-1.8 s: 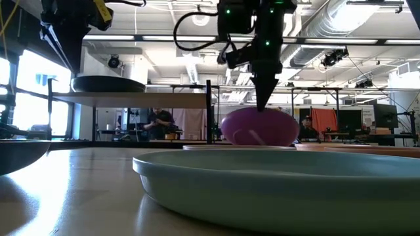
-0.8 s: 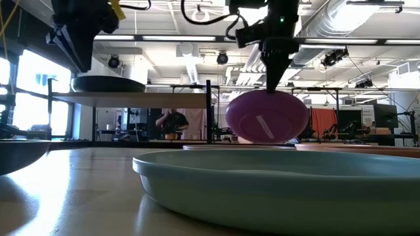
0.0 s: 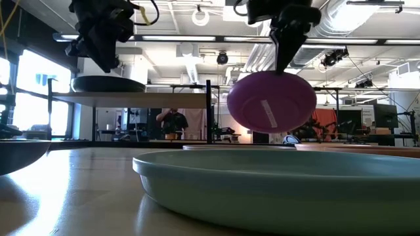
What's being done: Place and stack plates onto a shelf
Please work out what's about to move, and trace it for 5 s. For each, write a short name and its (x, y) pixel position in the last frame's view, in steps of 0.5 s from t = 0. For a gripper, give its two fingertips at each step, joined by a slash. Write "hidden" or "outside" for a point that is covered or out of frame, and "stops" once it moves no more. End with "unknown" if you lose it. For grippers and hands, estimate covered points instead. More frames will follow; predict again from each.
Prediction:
purple plate: (272, 102) (277, 100) (265, 89) (233, 57) (207, 36) (205, 40) (212, 60) (252, 124) (263, 134) (253, 139) (244, 142)
robot's left gripper: (110, 73)/(113, 70) (121, 68)/(124, 64) (130, 64)/(135, 59) (127, 58)/(132, 53) (125, 53)/(131, 49) (145, 38)/(150, 33) (147, 50)/(153, 45) (146, 55)/(152, 50) (143, 49)/(148, 43) (141, 47)/(145, 40) (141, 47)/(145, 40)
robot's right gripper: (279, 74)/(279, 74) (288, 70)/(288, 70) (289, 60)/(289, 60) (265, 9)/(265, 9) outside outside outside (242, 4)/(242, 4) (256, 9)/(256, 10) (264, 26)/(255, 32) (260, 94)/(252, 94)

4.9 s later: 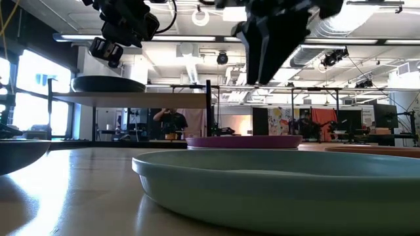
purple plate: (244, 142) (244, 142) (244, 142) (244, 142) (244, 142) (241, 132) (232, 109) (222, 85) (205, 59) (198, 55) (194, 50)
robot's left gripper: (141, 47)/(145, 40) (140, 47)/(144, 40) (140, 47)/(144, 40) (139, 48)/(142, 41) (139, 48)/(142, 41) (139, 48)/(142, 41) (140, 50)/(143, 43) (144, 59)/(149, 53) (144, 59)/(149, 53) (146, 61)/(151, 56) (146, 61)/(151, 56)
robot's right gripper: (262, 85)/(253, 85) (260, 129)/(253, 125) (254, 138)/(248, 135) (253, 150)/(248, 146) (259, 149)/(259, 149) (259, 128)/(259, 128) (255, 101)/(255, 101) (247, 73)/(247, 73) (230, 39)/(230, 39) (223, 36)/(223, 36) (217, 33)/(217, 33)

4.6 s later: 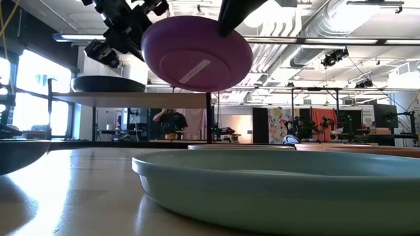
purple plate: (197, 54) (194, 48) (193, 43) (188, 46) (174, 48) (161, 50) (139, 51) (114, 62) (113, 69) (115, 74) (117, 79)
dark green plate: (108, 85) (108, 85) (108, 85) (108, 85) (108, 85) (108, 85) (108, 85) (108, 85) (108, 85) (113, 85) (117, 85)
robot's left gripper: (146, 61)/(151, 56) (146, 61)/(151, 56) (149, 61)/(150, 60) (149, 66)/(149, 66) (144, 74)/(144, 74) (132, 55)/(132, 55) (108, 48)/(108, 48) (82, 53)/(82, 53) (81, 59)/(82, 59) (87, 64)/(87, 64) (86, 65)/(92, 65)
robot's right gripper: (221, 36)/(221, 36) (217, 33)/(217, 33) (216, 32)/(216, 32) (225, 39)/(222, 37) (237, 22)/(235, 21) (242, 33)/(241, 33) (244, 35)/(243, 35) (246, 36)/(245, 36) stops

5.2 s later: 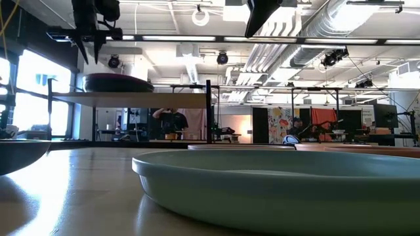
black plate: (12, 157) (12, 157) (12, 157) (12, 157) (12, 157) (12, 157) (12, 157) (12, 157) (17, 132) (22, 127) (24, 136)
robot's left gripper: (89, 64)/(95, 64) (105, 56)/(109, 55) (106, 30)/(108, 26) (81, 38)/(83, 32) (39, 51)/(34, 43) outside outside outside outside outside outside
robot's right gripper: (249, 37)/(247, 37) (261, 34)/(259, 38) (273, 60)/(269, 67) (282, 75)/(280, 80) (282, 74)/(280, 79) (277, 71)/(275, 77) (276, 71)/(274, 76) (275, 72)/(272, 77) (273, 71)/(271, 76) stops

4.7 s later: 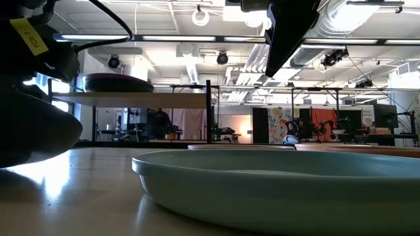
black plate: (24, 130) (24, 140) (25, 151) (26, 155) (28, 157) (30, 160) (30, 144) (22, 155) (71, 96) (130, 46) (135, 16)
robot's left gripper: outside outside outside outside outside outside outside outside (53, 105)/(53, 105) (105, 52)/(106, 52) (105, 20)/(105, 20)
robot's right gripper: (272, 70)/(270, 75) (270, 70)/(268, 75) (270, 70)/(268, 75) (270, 70)/(268, 75) (270, 70)/(268, 75) (270, 70)/(268, 75) (270, 70)/(268, 75) (270, 70)/(268, 75) (268, 71)/(265, 75) (244, 78)/(242, 79) (232, 88)/(234, 88)

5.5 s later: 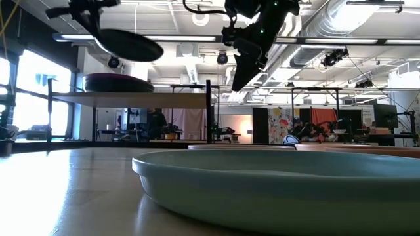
purple plate: (118, 81) (118, 81) (119, 81) (120, 81) (120, 81) (120, 81) (120, 81) (120, 81) (119, 81) (114, 81) (109, 81)
black plate: (129, 45) (126, 62) (124, 68) (122, 73) (120, 78) (120, 79) (120, 79) (120, 79) (119, 79) (114, 79) (109, 79)
dark green plate: (119, 85) (119, 85) (120, 86) (120, 86) (120, 86) (120, 86) (120, 86) (120, 86) (119, 86) (115, 86) (110, 86)
robot's left gripper: (100, 40)/(100, 40) (97, 55)/(97, 55) (93, 60)/(94, 60) (93, 64)/(97, 64) (85, 62)/(94, 61) (124, 53)/(130, 49) (157, 43)/(162, 39) (166, 66)/(171, 62) (157, 84)/(162, 81) (152, 85)/(157, 84) (141, 87)/(146, 86)
robot's right gripper: (233, 90)/(236, 90) (238, 92)/(240, 93) (239, 93)/(241, 93) (243, 94)/(245, 95) (243, 94)/(244, 95) (237, 92)/(239, 93) (234, 90)/(238, 93) stops

